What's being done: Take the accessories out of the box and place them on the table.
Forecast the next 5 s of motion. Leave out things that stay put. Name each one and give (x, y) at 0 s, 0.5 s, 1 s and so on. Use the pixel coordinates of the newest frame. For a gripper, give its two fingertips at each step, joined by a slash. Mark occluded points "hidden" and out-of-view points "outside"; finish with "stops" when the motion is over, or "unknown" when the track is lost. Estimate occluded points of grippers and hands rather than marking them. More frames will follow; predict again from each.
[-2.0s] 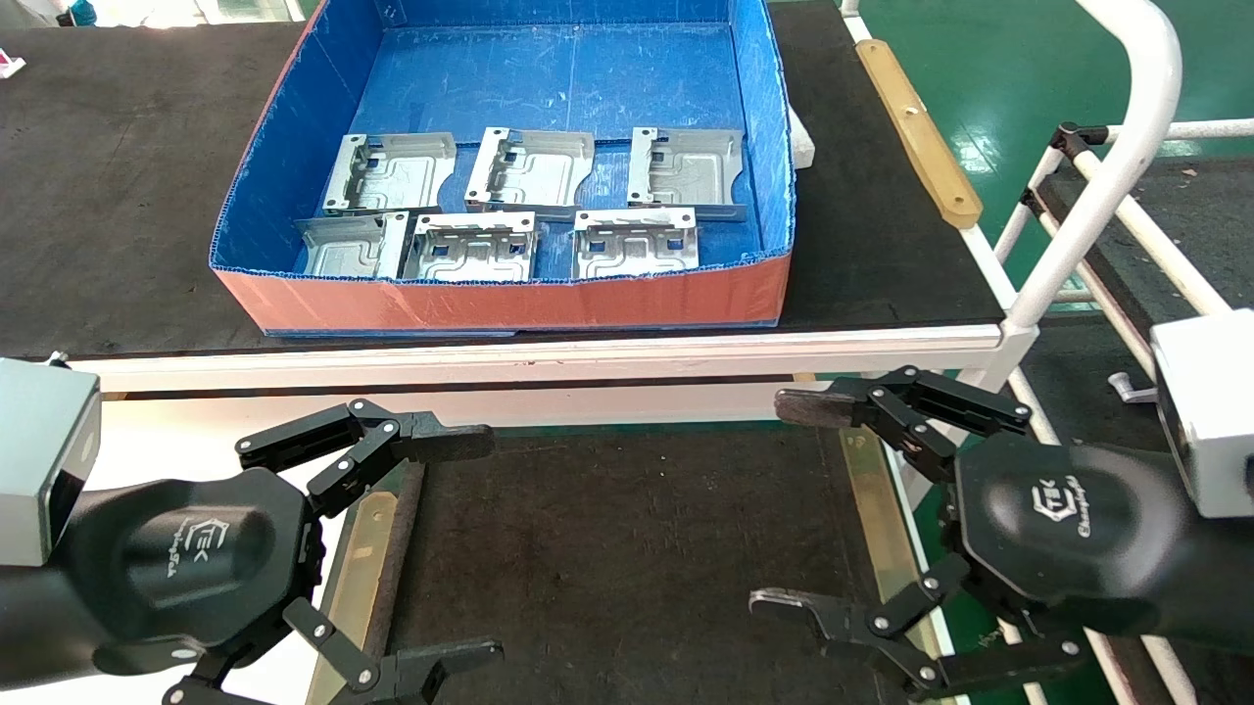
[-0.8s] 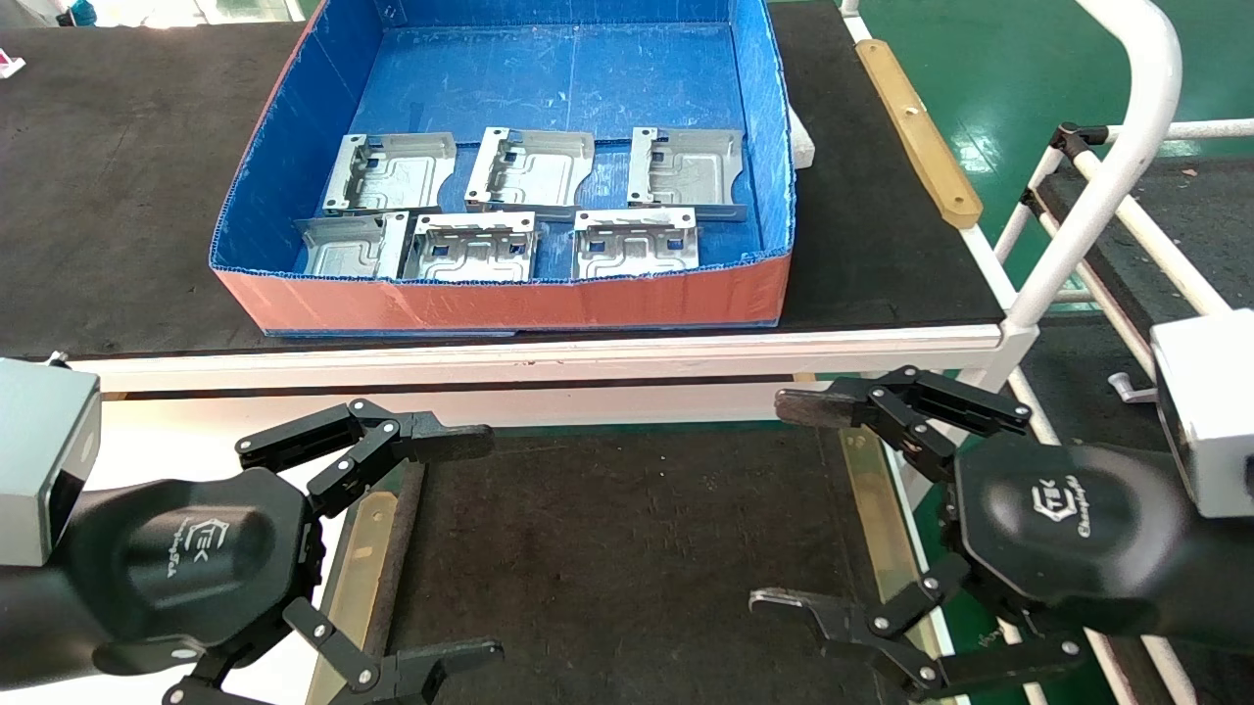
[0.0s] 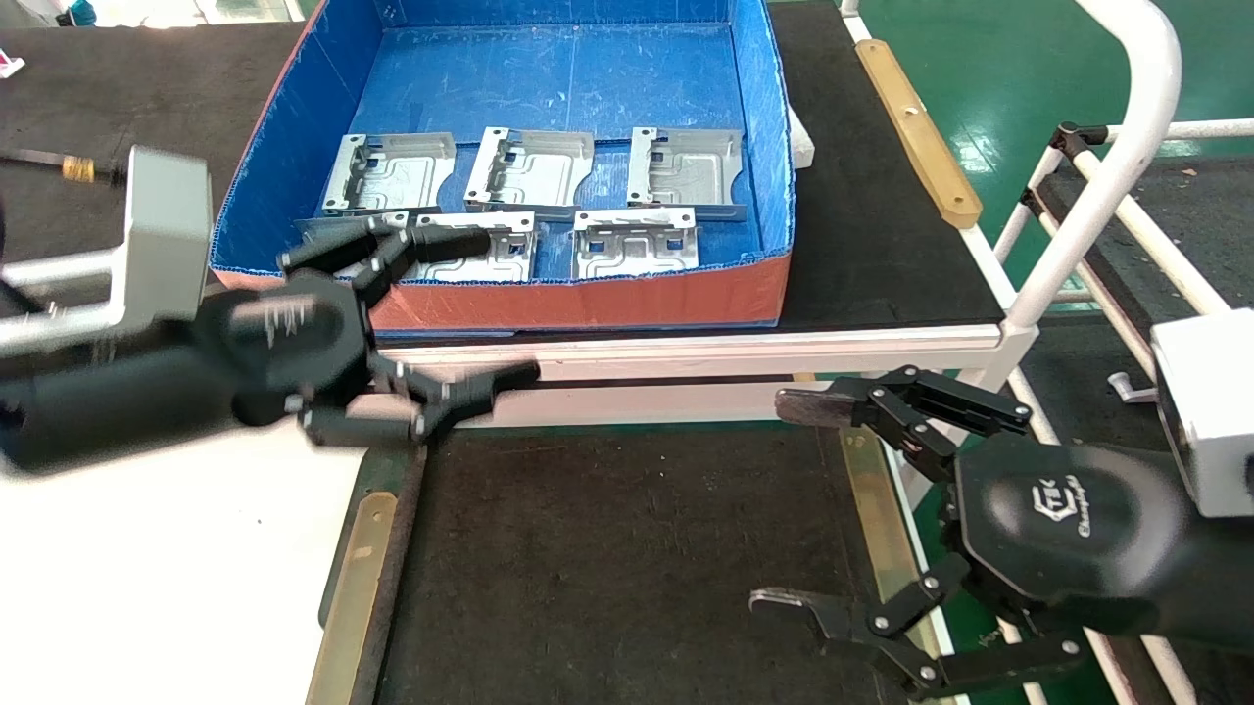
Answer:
stamped metal bracket: (531, 168) (531, 168) (531, 168) (531, 168) (531, 168) (531, 168) (531, 168) (531, 168) (528, 168) (536, 139) (555, 96)
robot's left gripper: (508, 341)/(468, 239) (492, 190)/(437, 113) (487, 138)/(427, 71) (484, 148)/(424, 88) (487, 156)/(425, 107) (498, 152)/(435, 112) (500, 149)/(436, 109) (498, 148)/(440, 112) (491, 141)/(455, 118) (495, 123)/(481, 114) outside
robot's right gripper: (810, 572)/(819, 424) (810, 572)/(819, 424) (810, 572)/(819, 424) (810, 572)/(819, 424) (810, 572)/(819, 424) (810, 571)/(819, 424) (810, 571)/(819, 424) (808, 567)/(816, 426) (794, 544)/(802, 441) (784, 510)/(788, 466) (783, 492)/(784, 482)

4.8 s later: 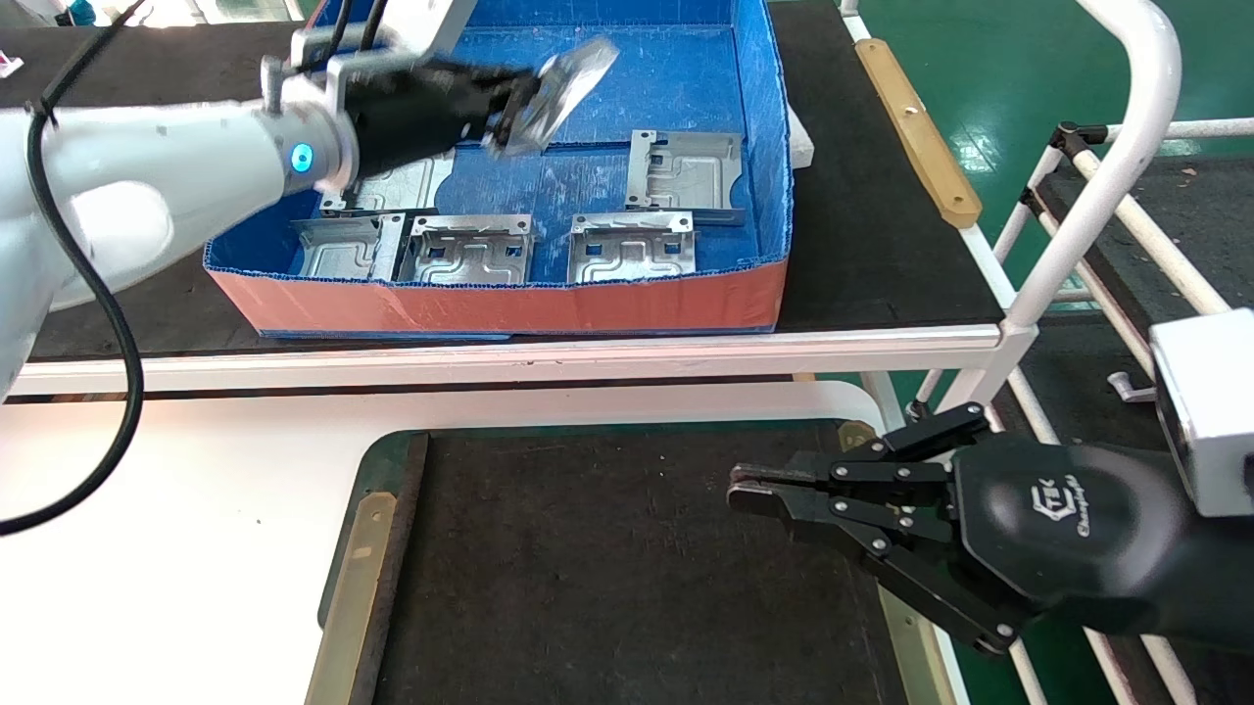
stamped metal bracket: (555, 96) hidden hidden (545, 43) (545, 163) (562, 396) (566, 542) (592, 574) (588, 572) (643, 656) (693, 657)
robot's left gripper: (523, 63)/(515, 57) outside outside outside (556, 57)/(553, 48) (585, 273)/(583, 265) (603, 428)/(604, 422) (623, 474)/(624, 467) (623, 471)/(624, 465) (675, 567)/(676, 561) (719, 639)/(721, 634)
robot's right gripper: (783, 497)/(785, 478) (783, 491)/(783, 484) (783, 492)/(784, 483) (783, 507)/(787, 469) (793, 542)/(801, 442) (807, 566)/(815, 427) stops

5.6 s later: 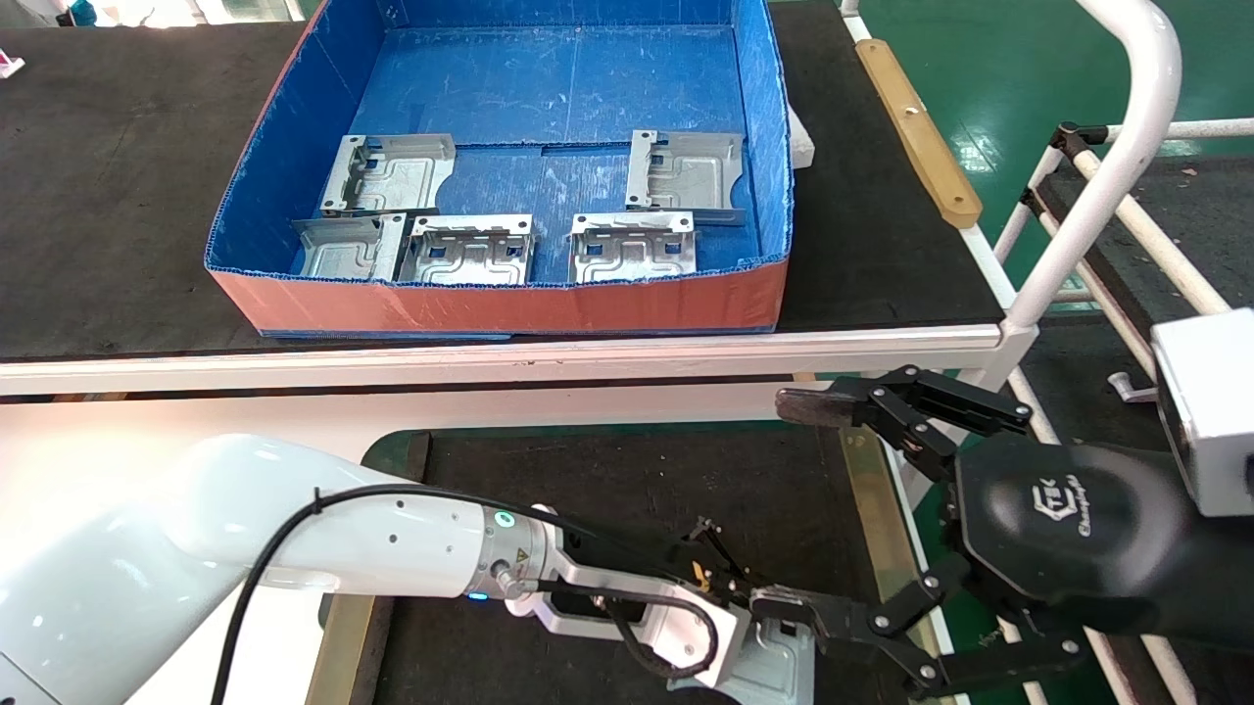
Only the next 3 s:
stamped metal bracket: (752, 658) (763, 603) (776, 560) (782, 545) stops
robot's left gripper: (759, 585)/(760, 581) (772, 529)/(773, 525) (787, 499)/(788, 495) (792, 489)/(794, 484) (789, 498)/(795, 477) (773, 523)/(778, 466) (734, 531)/(720, 439)

